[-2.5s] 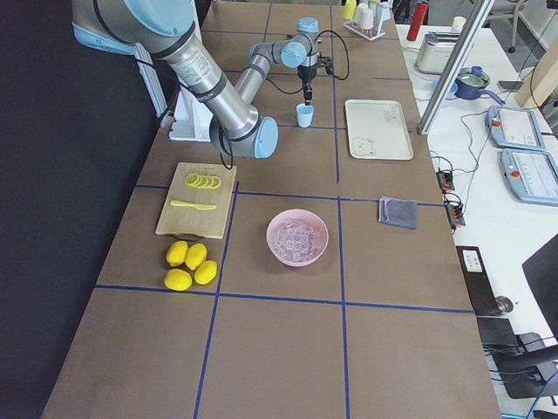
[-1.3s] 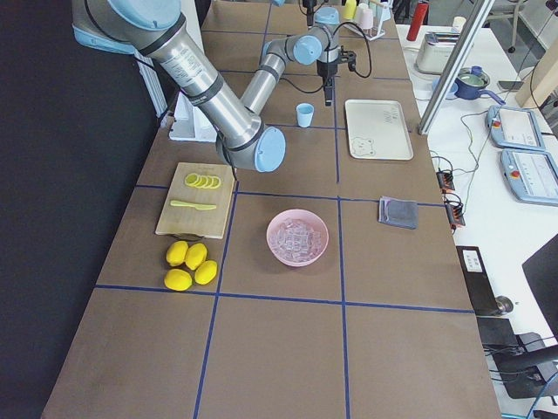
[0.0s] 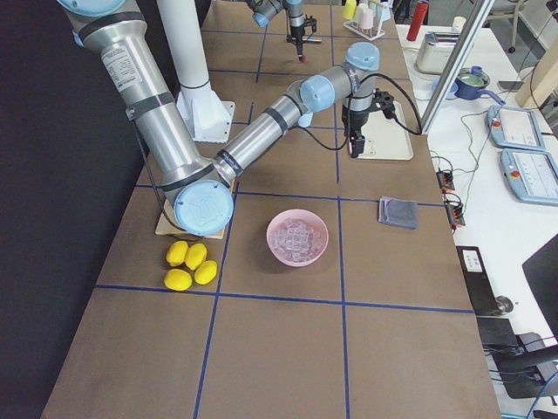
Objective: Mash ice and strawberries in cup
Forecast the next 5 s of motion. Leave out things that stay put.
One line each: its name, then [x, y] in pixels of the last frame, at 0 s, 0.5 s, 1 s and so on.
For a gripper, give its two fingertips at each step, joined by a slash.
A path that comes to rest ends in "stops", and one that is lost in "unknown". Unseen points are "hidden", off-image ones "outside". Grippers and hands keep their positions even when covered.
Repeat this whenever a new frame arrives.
red strawberry: [301, 58] [301, 59] [301, 60] [302, 59] [303, 55] [303, 51] [308, 66] [312, 82] [315, 96] [313, 99] [311, 101]
robot's left gripper: [301, 53]/[301, 62] [301, 55]/[301, 63] [302, 56]/[302, 65] [302, 57]/[302, 65] [303, 60]/[303, 63] [303, 52]/[304, 56] [310, 59]/[311, 62] [315, 77]/[317, 80] [313, 97]/[315, 100] [309, 101]/[311, 104] [309, 101]/[310, 105]
robot's right gripper: [347, 137]/[354, 157] [347, 138]/[354, 158] [347, 139]/[354, 159] [347, 138]/[354, 159] [347, 139]/[354, 159] [345, 165]/[353, 187] [329, 210]/[337, 236] [318, 256]/[324, 286] [317, 262]/[322, 294] stops

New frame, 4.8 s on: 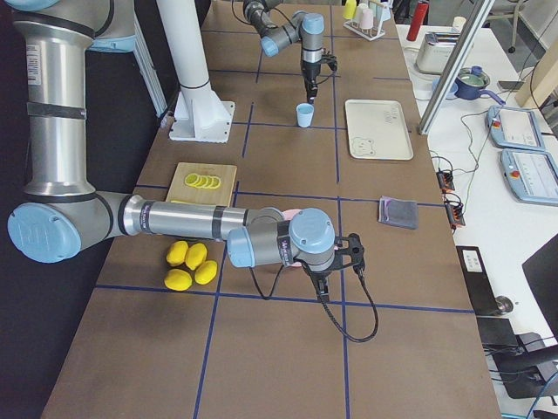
robot's left gripper: [309, 102]/[311, 105] [308, 98]/[311, 105] [306, 94]/[311, 104] [310, 68]/[311, 78] [314, 36]/[312, 45] [316, 16]/[314, 26] [321, 19]/[319, 28] [320, 26]/[319, 34] [318, 31]/[319, 38] [314, 36]/[314, 43] [312, 38]/[311, 45]

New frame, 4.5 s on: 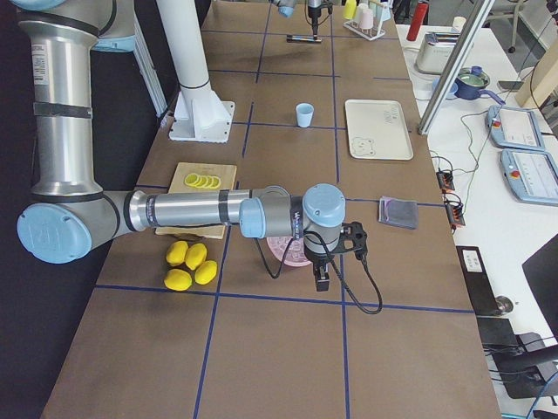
metal muddler with black tip: [304, 39] [304, 39] [304, 39] [304, 37] [303, 31] [316, 21] [323, 20] [321, 32] [319, 43] [315, 47] [311, 52]
robot's left gripper: [314, 36]/[314, 43] [312, 38]/[311, 45] [312, 40]/[311, 46] [311, 43]/[311, 45] [312, 35]/[311, 37] [327, 22]/[325, 24] [334, 18]/[332, 20] [329, 34]/[326, 34] [331, 39]/[327, 39] [326, 40]/[322, 40] [319, 41]/[314, 43]
robot's right gripper: [316, 254]/[320, 285] [316, 255]/[320, 285] [316, 255]/[320, 285] [317, 254]/[321, 285] [317, 253]/[322, 284] [317, 252]/[322, 283] [317, 250]/[321, 280] [317, 247]/[321, 278] [316, 244]/[320, 274] [317, 240]/[321, 271] [317, 237]/[322, 268]

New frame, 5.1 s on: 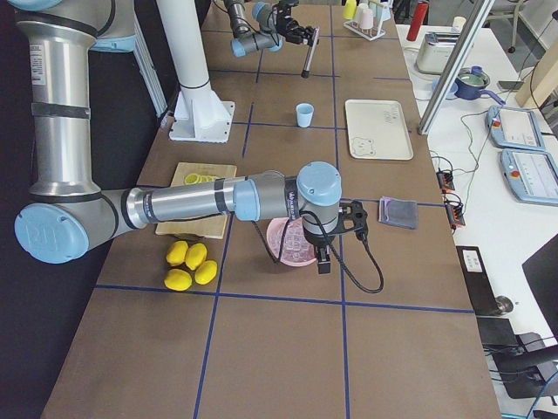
metal muddler with black tip: [310, 52] [311, 64] [312, 76] [312, 84] [311, 87] [310, 89] [309, 90] [308, 92] [307, 94] [309, 92] [312, 87]
robot's left gripper: [319, 43]/[314, 45] [321, 59]/[317, 62] [320, 69]/[316, 71] [319, 75]/[315, 77] [318, 79]/[314, 81] [316, 81]/[311, 83] [316, 81]/[311, 83] stops

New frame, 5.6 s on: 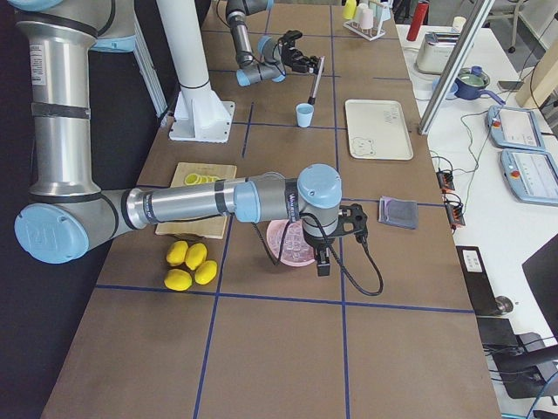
metal muddler with black tip: [316, 80] [318, 57] [321, 50] [325, 54] [325, 53] [322, 48] [315, 45] [304, 42] [304, 38] [304, 34] [304, 33]
robot's left gripper: [323, 71]/[319, 73] [327, 45]/[323, 47] [330, 35]/[326, 35] [336, 46]/[333, 46] [340, 49]/[339, 49] [338, 48]/[338, 49] [324, 46]/[325, 47] [310, 47]/[311, 49] [311, 44]/[311, 46] [312, 38]/[311, 41] [312, 37]/[312, 40]

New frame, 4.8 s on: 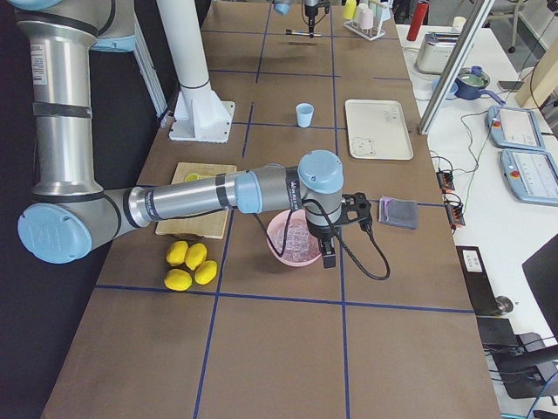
robot's left gripper: [311, 38]/[311, 40] [313, 36]/[313, 39] [314, 35]/[314, 40] [315, 31]/[314, 40] [318, 19]/[316, 28] outside/[319, 4] outside stops
robot's right gripper: [322, 233]/[328, 263] [323, 232]/[329, 262] [323, 232]/[330, 262] [323, 232]/[330, 262] [323, 233]/[329, 263] [323, 234]/[329, 264] [322, 238]/[328, 268] [321, 244]/[325, 275] [316, 255]/[319, 287] [314, 267]/[317, 299] [315, 269]/[319, 301]

